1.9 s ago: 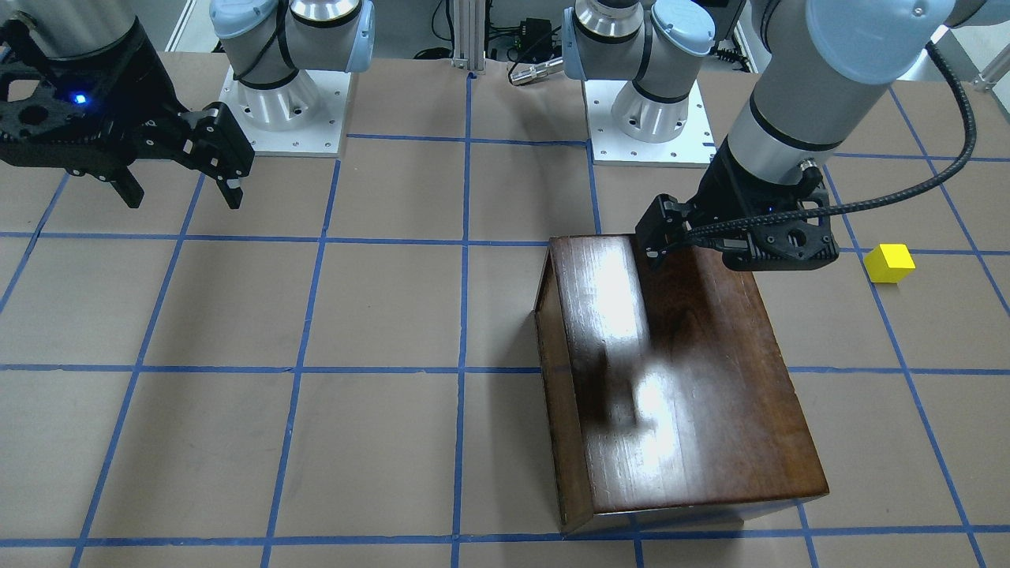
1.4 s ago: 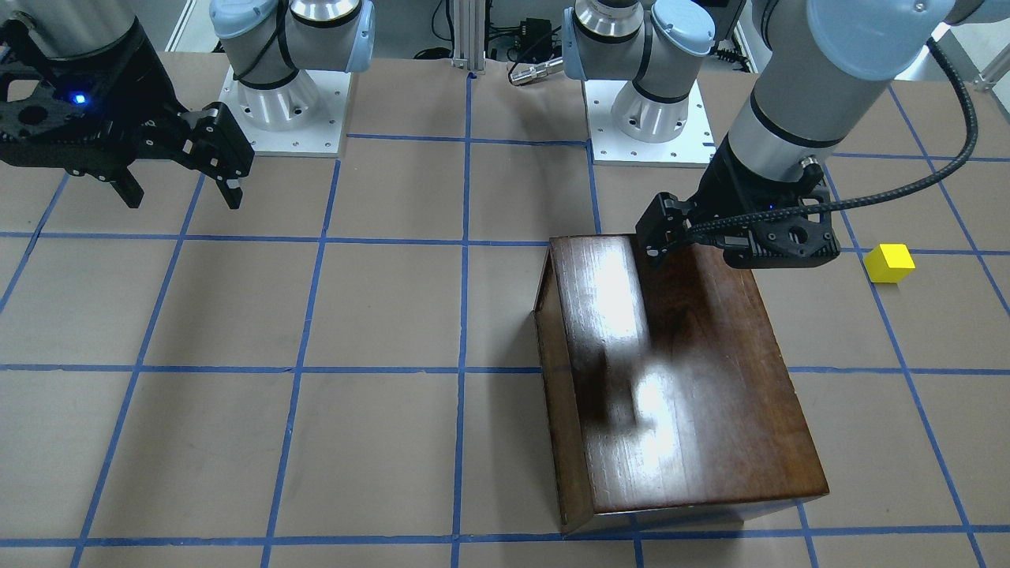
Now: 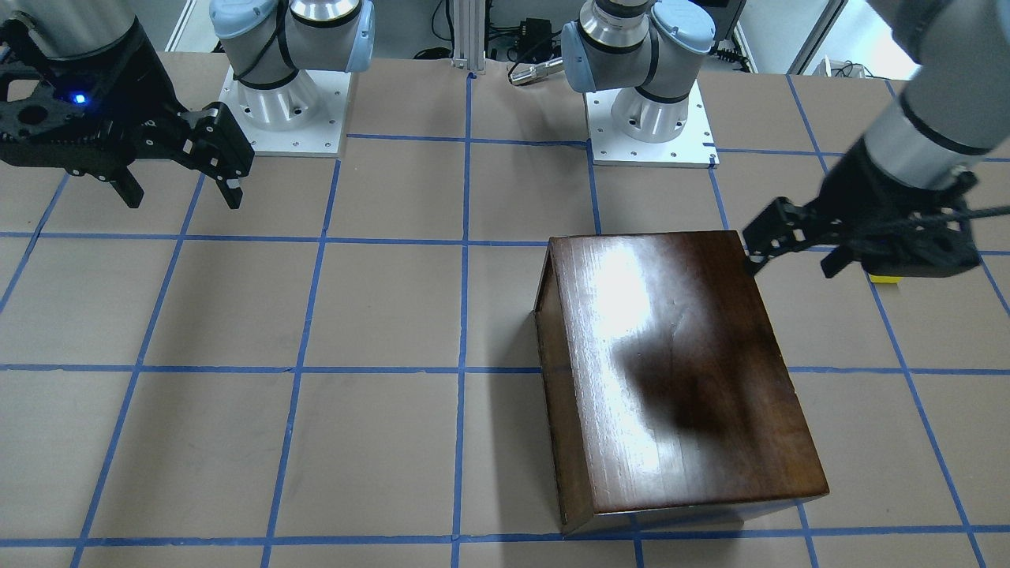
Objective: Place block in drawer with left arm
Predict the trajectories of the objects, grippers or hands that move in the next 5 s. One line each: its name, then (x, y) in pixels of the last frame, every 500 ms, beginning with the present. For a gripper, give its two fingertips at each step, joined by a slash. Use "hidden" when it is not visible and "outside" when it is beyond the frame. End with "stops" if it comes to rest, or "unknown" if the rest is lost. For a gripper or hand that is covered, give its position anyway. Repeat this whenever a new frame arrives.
wooden drawer: hidden hidden hidden hidden hidden hidden hidden hidden (712, 363) (726, 362) (747, 360)
robot's left gripper: (817, 272)/(746, 271) (879, 296)/(821, 295) (866, 335)/(815, 331) (836, 356)/(790, 351) (819, 360)/(777, 356) (809, 364)/(767, 358) (801, 369)/(761, 363) (809, 371)/(768, 365) (830, 369)/(784, 363) (864, 357)/(819, 355) (884, 350)/(841, 350)

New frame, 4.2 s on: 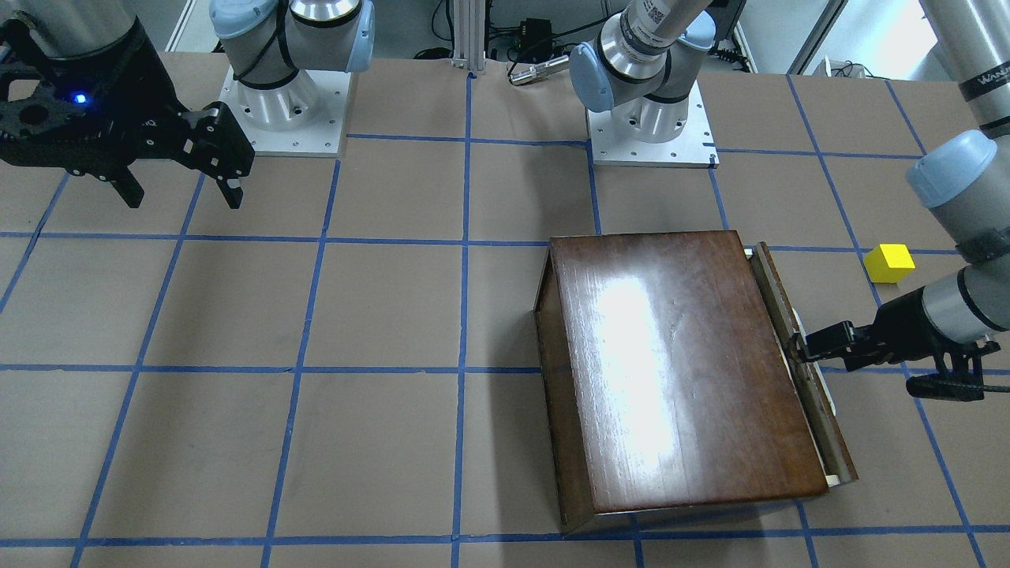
wooden drawer: (712, 363) (733, 361) (755, 360) (773, 358) stops
robot's left gripper: (842, 364)/(796, 360) (872, 355)/(827, 353) (888, 347)/(846, 348) (896, 344)/(855, 346) (898, 344)/(858, 346) (898, 345)/(859, 347) (936, 321)/(897, 322) (988, 276)/(940, 262) (991, 257)/(941, 230) (969, 264)/(923, 231) (945, 268)/(911, 228)

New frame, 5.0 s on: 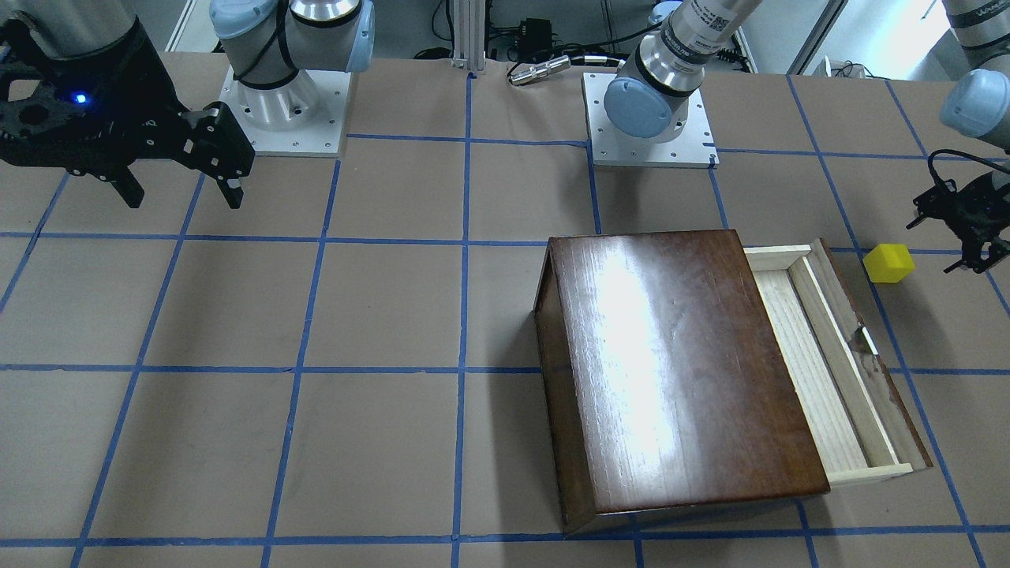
yellow block: (888, 263) (888, 263) (888, 263) (888, 263) (888, 263) (888, 263) (888, 263) (887, 262) (887, 262) (907, 259) (928, 255)
robot's left gripper: (944, 269)/(911, 228) (920, 272)/(895, 229) (909, 277)/(887, 234) (903, 278)/(881, 237) (899, 282)/(877, 241) (898, 287)/(875, 246) (896, 287)/(874, 247) (894, 287)/(873, 248) (887, 283)/(874, 257) (887, 282)/(875, 258) (916, 276)/(902, 252)

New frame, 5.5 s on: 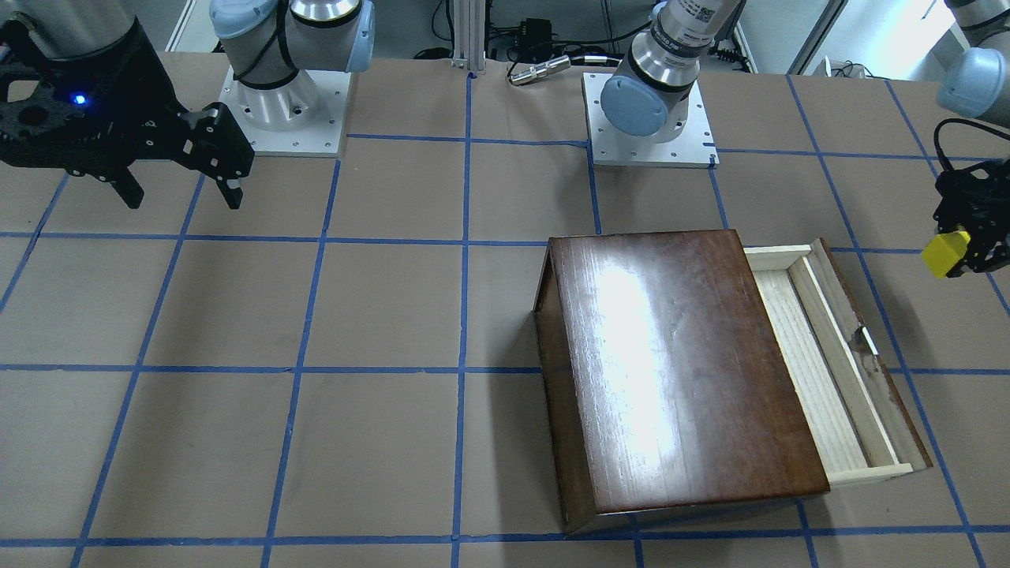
yellow block: (947, 252) (919, 283) (891, 314) (862, 329) (833, 337) (808, 344) stops
robot's left gripper: (964, 276)/(946, 250) (969, 296)/(946, 264) (903, 342)/(880, 304) (848, 358)/(829, 321) (813, 361)/(799, 325) (807, 369)/(795, 334) (803, 367)/(790, 333) (807, 369)/(791, 326) (838, 354)/(803, 293) (844, 303)/(785, 245) (768, 265)/(693, 231)

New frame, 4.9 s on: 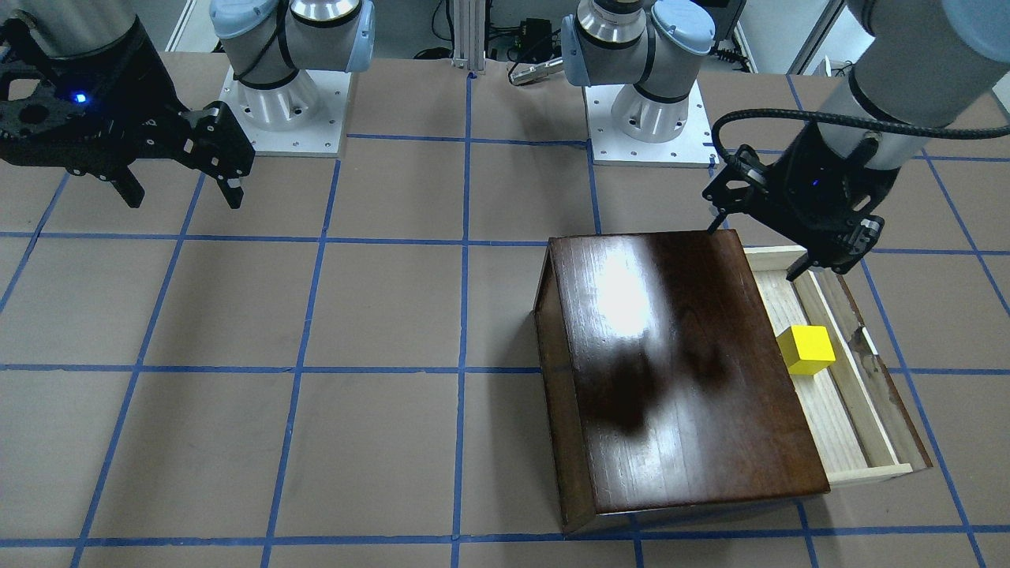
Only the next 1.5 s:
robot's left gripper: (784, 274)/(711, 232) (741, 235)/(664, 219) (738, 238)/(661, 234) (729, 235)/(655, 238)

